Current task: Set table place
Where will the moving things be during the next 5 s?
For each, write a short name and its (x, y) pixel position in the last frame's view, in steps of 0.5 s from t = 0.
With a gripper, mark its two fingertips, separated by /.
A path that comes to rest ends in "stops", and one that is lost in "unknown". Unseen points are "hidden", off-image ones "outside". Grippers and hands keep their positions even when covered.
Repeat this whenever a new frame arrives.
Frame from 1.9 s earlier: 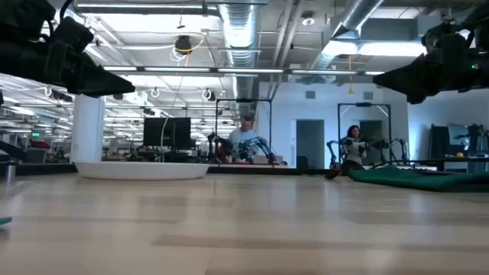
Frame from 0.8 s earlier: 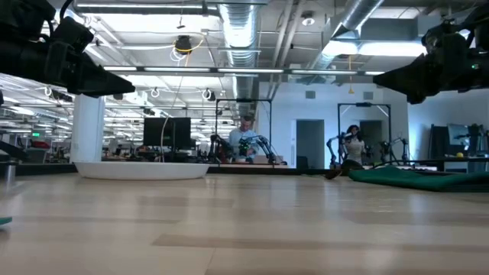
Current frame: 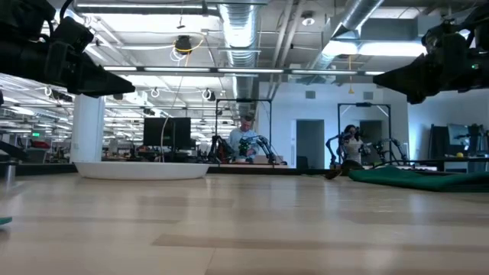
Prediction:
white plate: (142, 170) (142, 170) (142, 170) (142, 170) (142, 170) (142, 170) (142, 170) (142, 170) (142, 170) (147, 170) (192, 131)
robot's left gripper: (133, 91)/(130, 88) (133, 91)/(130, 88) (133, 91)/(130, 88) (133, 91)/(130, 88) (135, 88)/(133, 84) (132, 100)/(137, 95) (133, 110)/(142, 109) (129, 149)/(139, 149) (121, 172)/(130, 174) (124, 174)/(125, 174) (145, 168)/(145, 168)

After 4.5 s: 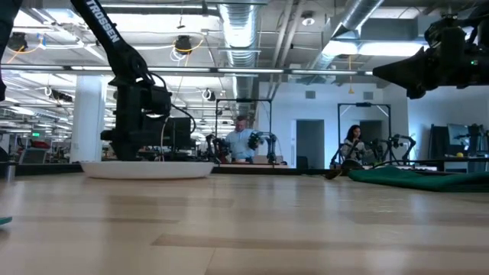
white plate: (147, 170) (192, 131) (237, 93) (261, 105) (260, 157) (264, 181) (269, 183) stops
robot's left gripper: (124, 174)/(125, 174) (145, 168)/(145, 168) (215, 108)/(215, 108) (243, 96)/(243, 96) (238, 154)/(238, 154) (238, 172)/(238, 172) (239, 172)/(239, 172) (238, 173)/(240, 169) (249, 125)/(252, 119) (257, 0)/outside outside

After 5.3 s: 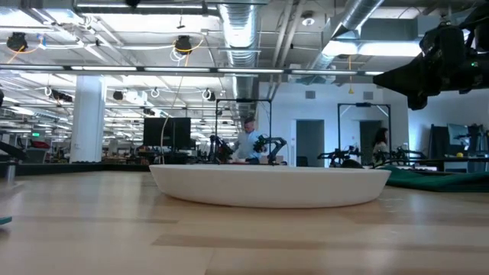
robot's left gripper: (173, 0)/outside (145, 63)/(145, 56) (142, 61)/(141, 53) (142, 62)/(141, 56) (141, 70)/(141, 65) (141, 70)/(141, 64) (141, 72)/(141, 67) stops
robot's right gripper: (374, 80)/(374, 81) (380, 80)/(379, 82) (391, 7)/(390, 13) outside/(375, 3) outside/(366, 8) (436, 19)/(414, 53) outside outside outside outside outside

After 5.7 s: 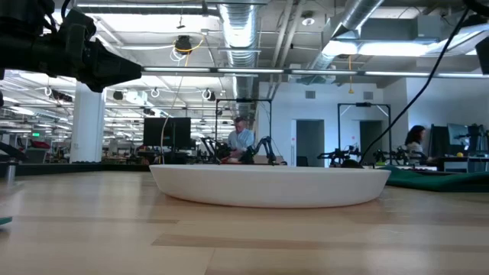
white plate: (270, 186) (270, 186) (270, 186) (270, 186) (270, 186) (270, 186) (267, 185) (261, 185) stops
dark gray bowl: hidden hidden (407, 53) (339, 68) (288, 102) (275, 135) (271, 149) (265, 151) stops
robot's left gripper: (141, 75)/(141, 69) (141, 75)/(141, 70) (141, 76)/(140, 71) (139, 86)/(139, 82) (134, 103)/(133, 100) stops
robot's right gripper: outside outside (395, 81)/(395, 82) (309, 100)/(308, 100) (265, 130)/(264, 130) (249, 135)/(249, 136) (252, 153)/(251, 154) (256, 155)/(254, 157) (263, 154)/(258, 159) (259, 108)/(252, 115) (284, 28)/(280, 44)

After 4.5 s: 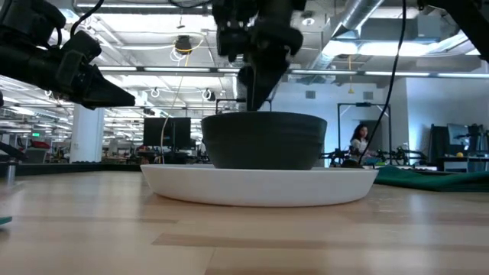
robot's left gripper: (134, 104)/(133, 101) (133, 105)/(133, 100) (133, 105)/(133, 100) (133, 106)/(133, 99) (133, 106)/(133, 99) (135, 88)/(135, 80) (115, 68)/(112, 55) (52, 91)/(60, 81) (4, 73)/(19, 63) outside outside
robot's right gripper: (259, 108)/(252, 115) (284, 28)/(280, 44) outside/(304, 1) (334, 18)/(336, 26) (346, 75)/(349, 81) (344, 95)/(348, 101) (343, 94)/(347, 101) (344, 94)/(347, 100) (344, 95)/(346, 99) (344, 95)/(346, 99) (348, 101)/(350, 104)

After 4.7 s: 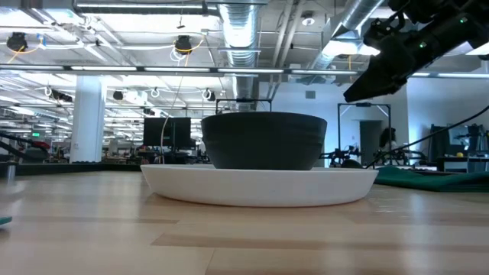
robot's right gripper: (345, 96)/(347, 100) (349, 101)/(350, 104) (349, 101)/(350, 104) (349, 101)/(350, 104) (348, 100)/(350, 104) (348, 100)/(350, 104) (348, 100)/(350, 104) (348, 100)/(350, 104) (348, 100)/(350, 104) (348, 100)/(350, 104) (346, 118)/(348, 119)

